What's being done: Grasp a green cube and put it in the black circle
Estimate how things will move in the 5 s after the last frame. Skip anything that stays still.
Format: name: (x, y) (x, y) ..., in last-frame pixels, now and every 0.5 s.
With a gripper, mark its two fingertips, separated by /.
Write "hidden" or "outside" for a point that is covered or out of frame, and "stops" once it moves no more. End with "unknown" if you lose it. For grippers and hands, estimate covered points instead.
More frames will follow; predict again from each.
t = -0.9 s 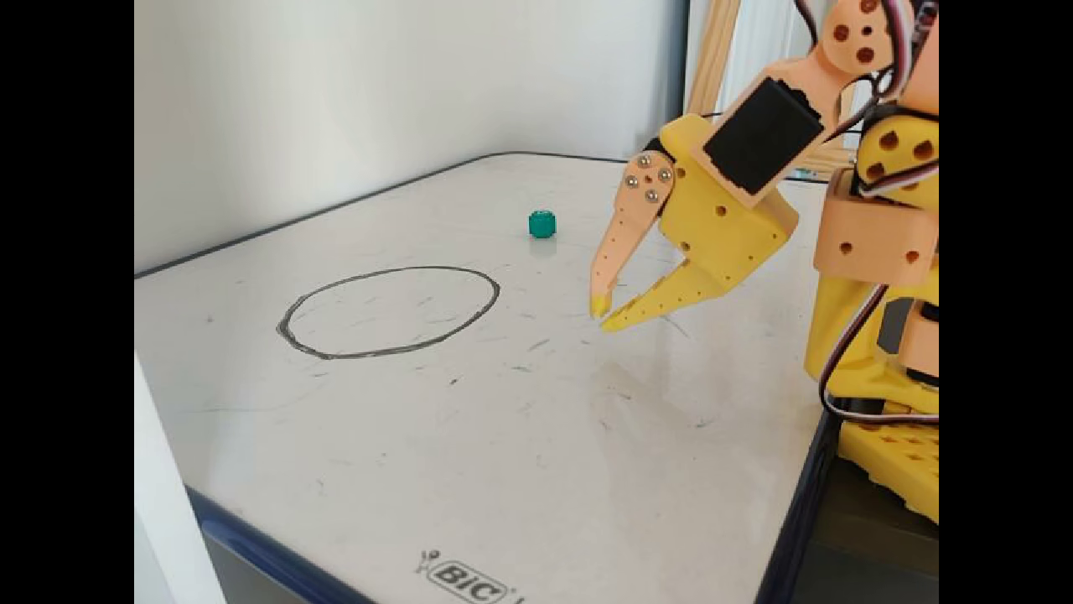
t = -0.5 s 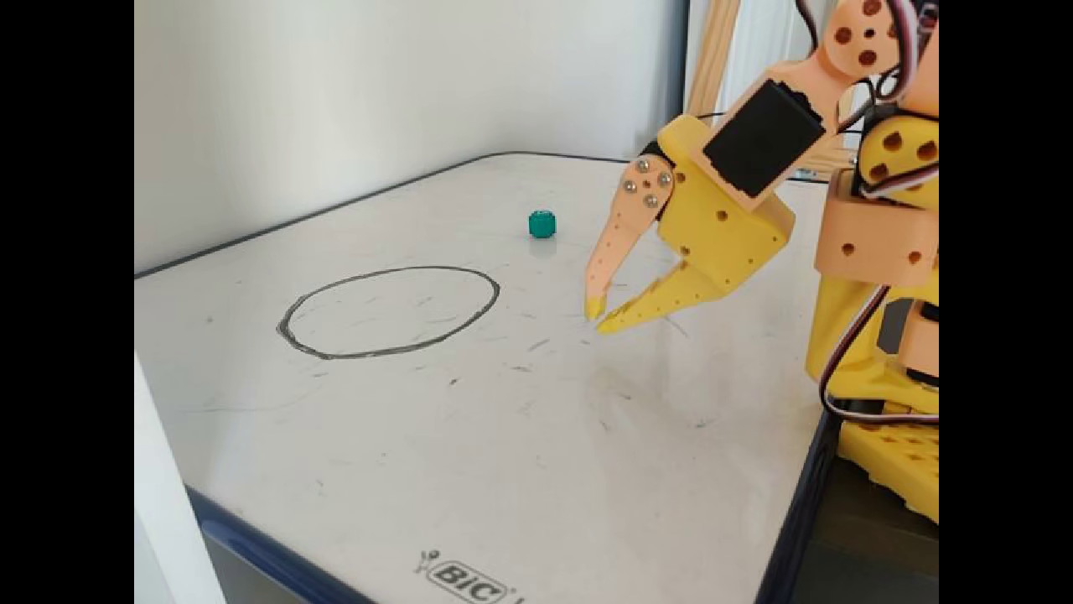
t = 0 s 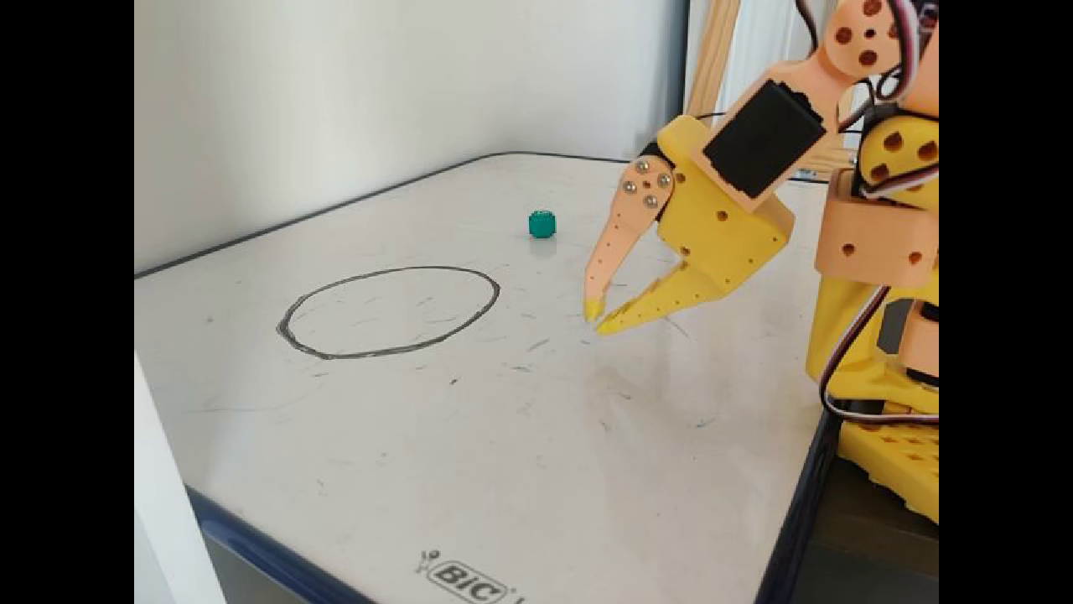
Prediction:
green cube: (542, 223) (542, 223) (542, 223) (542, 223) (542, 223) (542, 223) (542, 223) (548, 223) (529, 204) (444, 202) (397, 233)
gripper: (596, 318)/(596, 318) (617, 228)/(617, 228) (556, 60)/(532, 43) (519, 120)/(493, 106) (544, 183)/(518, 175) (547, 198)/(520, 190) (556, 219)/(529, 214) (560, 225)/(549, 223) (542, 175)/(533, 172) (445, 106)/(433, 102) (416, 250)/(404, 248)

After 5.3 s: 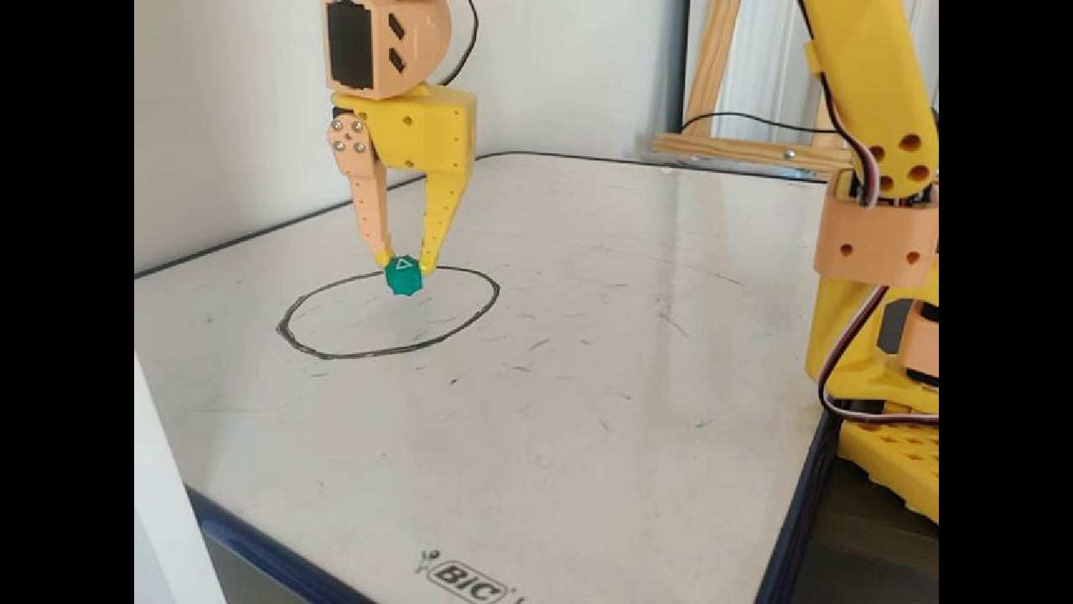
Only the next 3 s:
gripper: (419, 273)/(408, 271) (415, 277)/(403, 275) (410, 277)/(387, 273) (419, 154)/(407, 149) (583, 28)/(583, 27) (626, 236)/(626, 236) (609, 321)/(609, 321)

